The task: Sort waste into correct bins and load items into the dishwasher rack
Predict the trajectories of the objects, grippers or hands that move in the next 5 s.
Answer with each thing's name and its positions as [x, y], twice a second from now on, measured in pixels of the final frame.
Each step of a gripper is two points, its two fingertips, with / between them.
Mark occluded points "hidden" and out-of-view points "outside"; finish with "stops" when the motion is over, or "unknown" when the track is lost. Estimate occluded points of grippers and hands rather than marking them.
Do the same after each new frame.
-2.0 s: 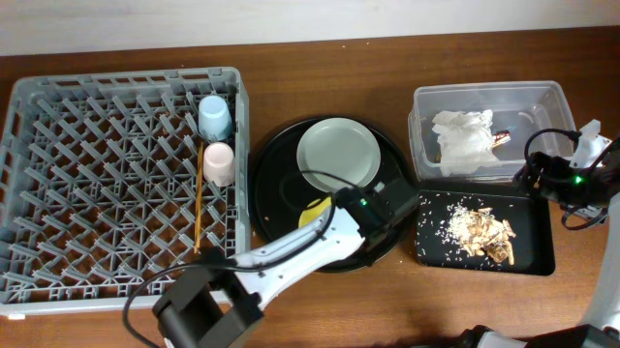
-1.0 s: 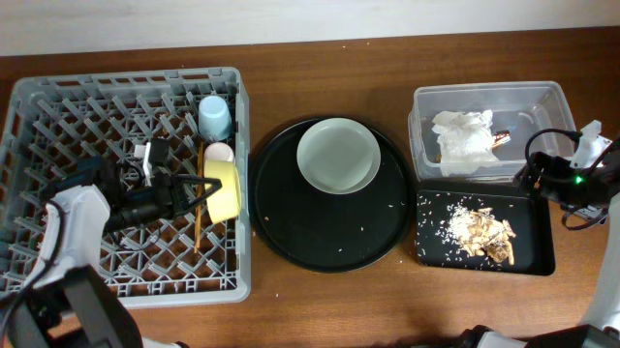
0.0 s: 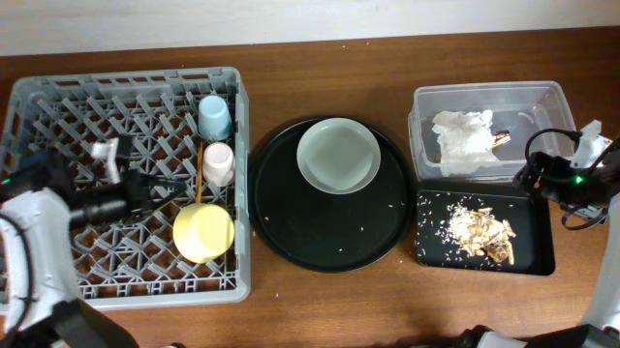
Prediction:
pale grey plate: [338, 156] [338, 156] [338, 156] [338, 162] [335, 192] [334, 191] [333, 185] [296, 160] [190, 119] [126, 95] hidden
robot's left gripper: [184, 186]/[184, 186] [302, 141]/[302, 141] [350, 188]/[350, 188] [334, 193]/[334, 193] [337, 222]/[337, 222] [287, 177]/[311, 182] [303, 184]/[303, 184] [182, 104]/[182, 104] [93, 109]/[93, 109] [126, 119]/[126, 119] [124, 124]/[124, 124]

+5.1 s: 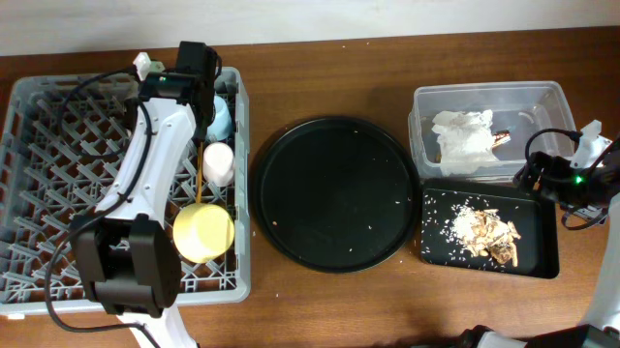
robot's left gripper: [125, 124]/[133, 123] [145, 113]/[196, 98] [179, 96]/[228, 84] [179, 96]/[229, 85] [180, 96]/[229, 85] [180, 96]/[229, 85] [180, 96]/[229, 85] [180, 96]/[229, 85] [171, 93]/[223, 82] [122, 223]/[184, 212] [129, 212]/[184, 207]
robot's right gripper: [515, 180]/[561, 201] [515, 180]/[561, 201] [515, 180]/[561, 201] [445, 179]/[497, 175] [451, 270]/[510, 235] [443, 208]/[505, 189] [414, 215]/[461, 207] stops

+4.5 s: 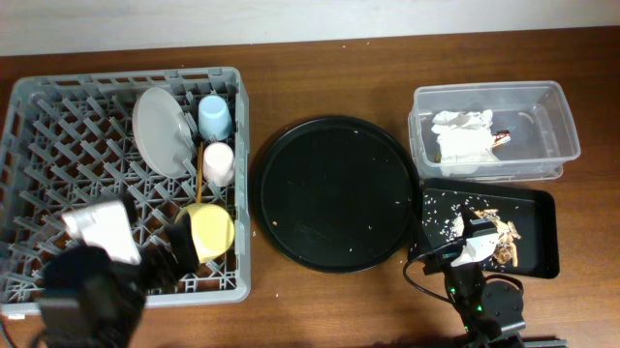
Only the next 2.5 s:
robot's left gripper: [122, 223]/[184, 212] [129, 212]/[184, 207] [155, 225]/[207, 221] stops

